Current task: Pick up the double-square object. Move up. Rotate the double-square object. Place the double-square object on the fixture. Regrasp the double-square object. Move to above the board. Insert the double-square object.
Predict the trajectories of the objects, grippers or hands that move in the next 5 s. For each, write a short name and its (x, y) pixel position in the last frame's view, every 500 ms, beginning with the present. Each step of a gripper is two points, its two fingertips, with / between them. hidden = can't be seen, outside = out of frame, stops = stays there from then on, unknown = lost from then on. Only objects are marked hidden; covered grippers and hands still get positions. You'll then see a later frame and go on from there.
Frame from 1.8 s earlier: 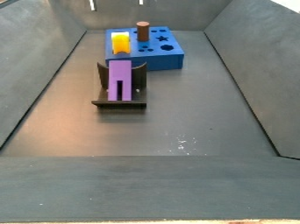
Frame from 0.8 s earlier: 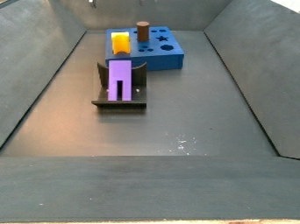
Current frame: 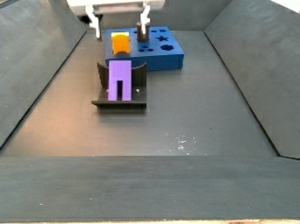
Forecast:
purple double-square block: (120, 80) (120, 80) (120, 80) (123, 77) (128, 60) (134, 34) (140, 9) (144, 0) hidden hidden hidden
gripper: (104, 41)/(142, 38) (106, 63)/(141, 61) (106, 75)/(140, 73) (116, 73)/(131, 73) (122, 51)/(138, 50) (127, 24)/(144, 23) outside outside outside outside outside

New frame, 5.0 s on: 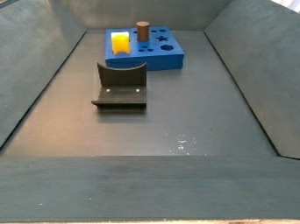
gripper: outside outside outside outside outside outside outside outside outside outside (105, 9)/(118, 8)

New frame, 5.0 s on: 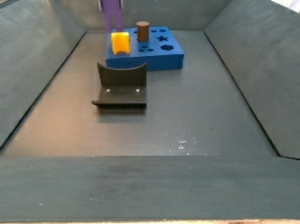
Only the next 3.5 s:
purple double-square block: (112, 13) (115, 17) (118, 21) (117, 24) (118, 24) (120, 24) (119, 29) (120, 39)
gripper: (105, 9)/(118, 8) (112, 18)/(124, 17) (114, 19)/(126, 18) (109, 19)/(121, 18) (111, 19)/(123, 18) (114, 19)/(126, 18) (112, 23)/(124, 22) (113, 36)/(124, 35)

